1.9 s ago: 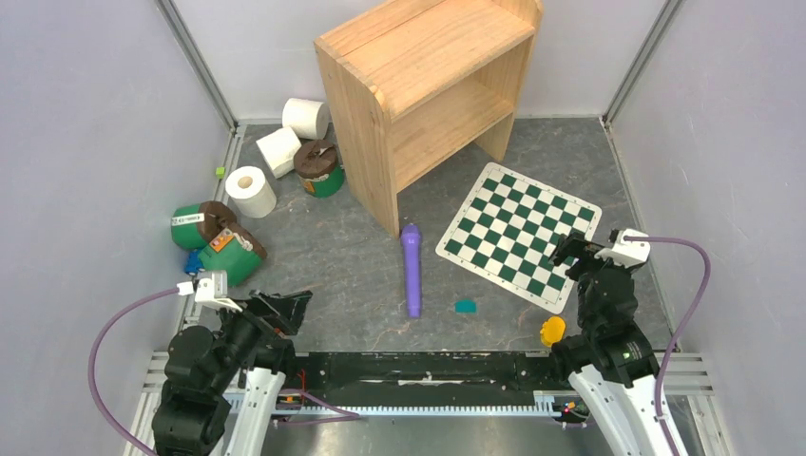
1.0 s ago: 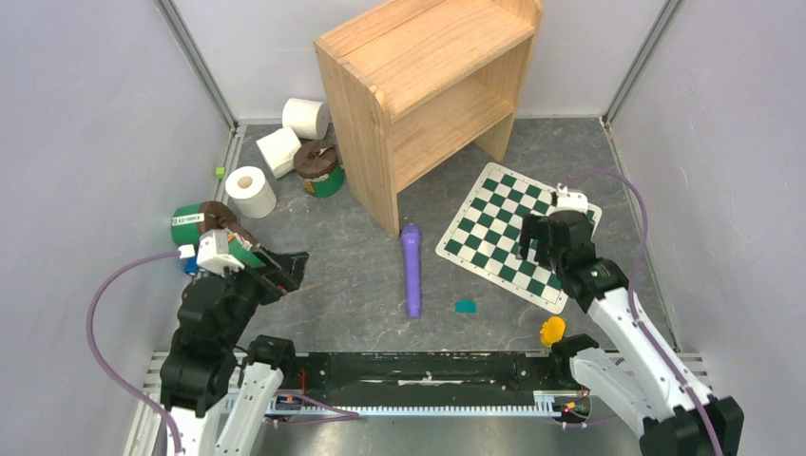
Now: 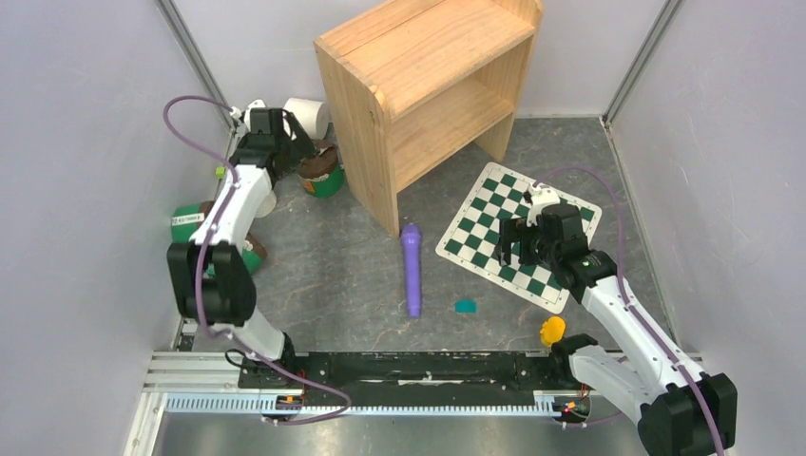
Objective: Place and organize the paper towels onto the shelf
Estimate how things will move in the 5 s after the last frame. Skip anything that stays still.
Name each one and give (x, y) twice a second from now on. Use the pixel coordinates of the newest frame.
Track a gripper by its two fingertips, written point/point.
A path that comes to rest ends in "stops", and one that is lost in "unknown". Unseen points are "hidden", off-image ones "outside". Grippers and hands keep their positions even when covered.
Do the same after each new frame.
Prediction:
green and brown wrapped paper roll: (320, 169) (320, 169) (320, 169) (320, 169) (321, 173) (300, 183) (341, 228) (358, 240) (393, 246) (401, 243) (407, 240)
robot's left gripper: (281, 168)/(309, 149) (287, 165)/(313, 150) (289, 167)/(314, 154) (294, 168)/(315, 157) (304, 168)/(311, 164) (276, 186)/(284, 180) (316, 228)/(320, 225) (335, 238)/(336, 236) (374, 246)/(374, 244) (378, 236)/(377, 233) (388, 237)/(388, 234)
robot's right gripper: (496, 249)/(530, 244) (505, 245)/(542, 243) (506, 245)/(543, 243) (505, 244)/(542, 242) (505, 239)/(542, 236) (500, 231)/(536, 221) (481, 240)/(512, 225) (458, 243)/(479, 225) (445, 246)/(452, 225) (442, 253)/(445, 228) (429, 258)/(429, 235)

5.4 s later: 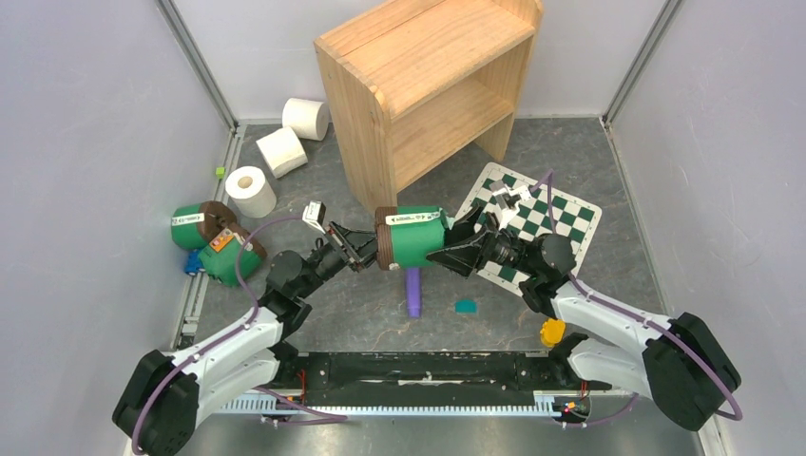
green and brown wrapped paper roll: (411, 237) (410, 235) (436, 193) (439, 162) (437, 141) (431, 137) (429, 133) (429, 131) (429, 131) (429, 131) (433, 124)
robot's left gripper: (394, 236)/(393, 233) (395, 238)/(393, 233) (383, 245)/(391, 237) (339, 241)/(367, 241) (318, 257)/(350, 259) (318, 264)/(350, 266) (319, 264)/(351, 266) stops
robot's right gripper: (425, 255)/(423, 239) (423, 247)/(423, 241) (438, 207)/(443, 201) (448, 170)/(454, 164) (431, 144)/(438, 138) (425, 146)/(436, 137) (417, 133)/(442, 115) (464, 149)/(500, 128) (448, 151)/(474, 124) (410, 177)/(423, 143) (401, 162)/(419, 131)

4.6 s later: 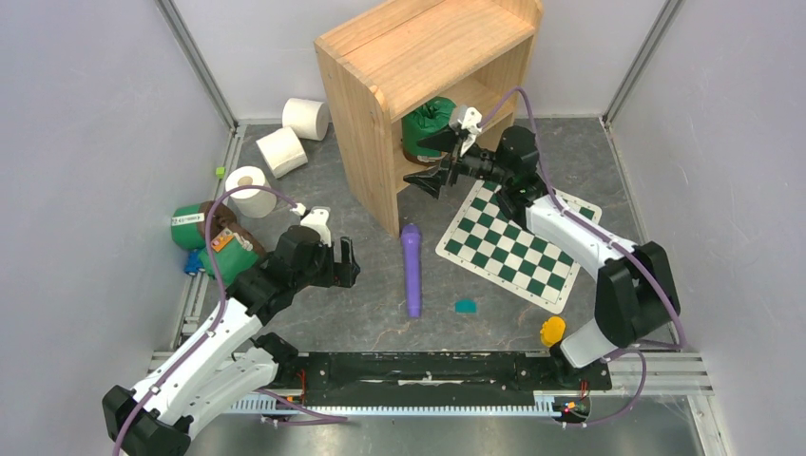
green and brown wrapped paper roll: (429, 131) (435, 122) (436, 121) (436, 121) (436, 121) (436, 121) (416, 133) (409, 137) (407, 139) stops
robot's right gripper: (405, 177)/(417, 144) (404, 155)/(425, 126) (423, 159)/(443, 131) (463, 130)/(488, 106) (480, 95)/(511, 80) (455, 94)/(482, 80) (430, 126)/(452, 110) (435, 106)/(460, 91) (407, 113)/(429, 98) (399, 121)/(420, 104) (471, 122)/(503, 115)

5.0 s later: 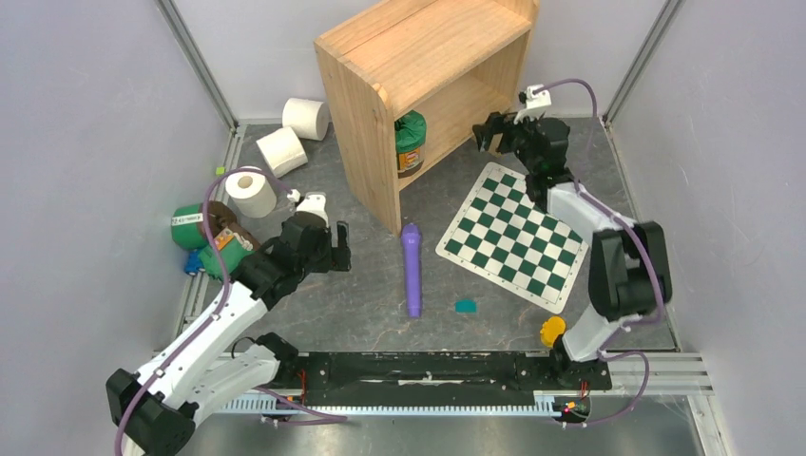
green and brown wrapped paper roll: (232, 256) (232, 256) (232, 256) (232, 256) (238, 252) (267, 226) (314, 228) (361, 266) (401, 283) (440, 282) (444, 266)
robot's left gripper: (313, 252)/(348, 252) (243, 245)/(273, 225) (199, 257)/(219, 226) (207, 267)/(212, 236) (221, 259)/(221, 236) (247, 227)/(250, 218) (314, 221)/(325, 219) (361, 256)/(371, 262) (406, 283)/(414, 295) (451, 291)/(456, 304) (452, 265)/(459, 277)
robot's right gripper: (473, 126)/(505, 120) (479, 185)/(509, 171) (462, 225)/(491, 203) (467, 233)/(497, 209) (464, 239)/(494, 215) (463, 240)/(492, 216) (462, 242)/(491, 216) (458, 242)/(485, 215) (453, 234)/(480, 214) (459, 238)/(488, 222) (467, 240)/(499, 225)

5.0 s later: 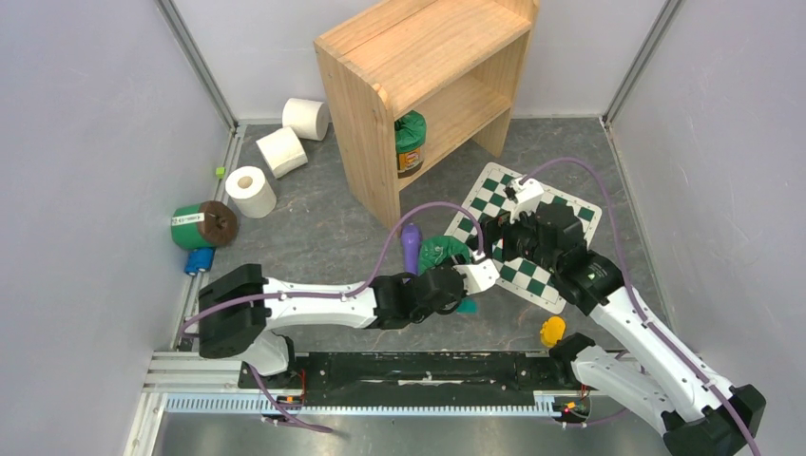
green and brown wrapped paper roll: (445, 265) (445, 272) (445, 272) (445, 272) (445, 272) (449, 273) (459, 214) (474, 150) (470, 117) (450, 114) (441, 118)
robot's left gripper: (453, 266)/(460, 278) (452, 270)/(465, 292) (447, 264)/(470, 298) (378, 228)/(411, 245) (317, 225)/(355, 233) (298, 225)/(336, 236) (290, 223)/(329, 232) (286, 223)/(326, 229) (287, 223)/(328, 229) (293, 224)/(332, 232) (295, 225)/(334, 233)
robot's right gripper: (467, 241)/(499, 226) (465, 249)/(496, 234) (465, 249)/(496, 232) (458, 256)/(487, 243) (445, 265)/(473, 257) (459, 261)/(467, 258) (470, 222)/(476, 219) (500, 143)/(507, 142) (489, 101)/(496, 101) (463, 102)/(469, 101) (455, 106)/(467, 105)

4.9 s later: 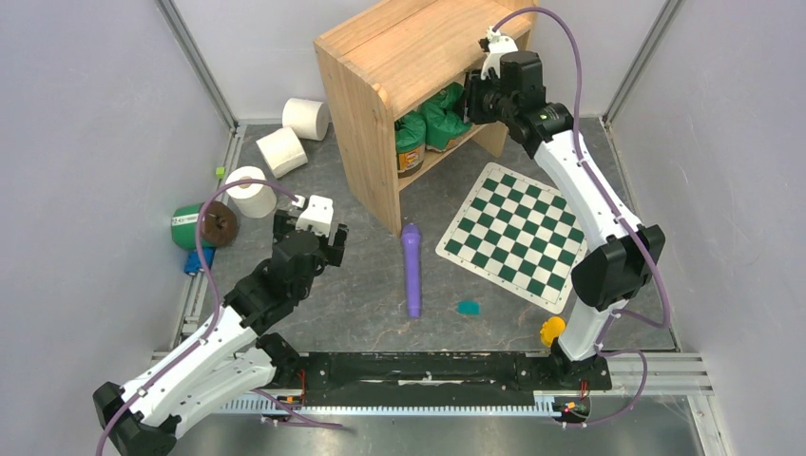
robot's left gripper: (295, 224)/(334, 233) (299, 225)/(337, 235) (300, 225)/(338, 235) (299, 225)/(338, 235) (299, 225)/(337, 235) (300, 225)/(338, 235) (299, 225)/(337, 235) (289, 225)/(328, 231) (229, 226)/(265, 214) (190, 234)/(221, 217) (185, 228)/(216, 216)
robot's right gripper: (456, 107)/(466, 105) (447, 101)/(475, 96) (481, 93)/(509, 89) (460, 89)/(483, 86) (445, 84)/(463, 82) (444, 106)/(459, 101) (438, 97)/(461, 92) (477, 123)/(514, 113) (490, 179)/(526, 167) (485, 183)/(520, 171) (483, 181)/(518, 169)

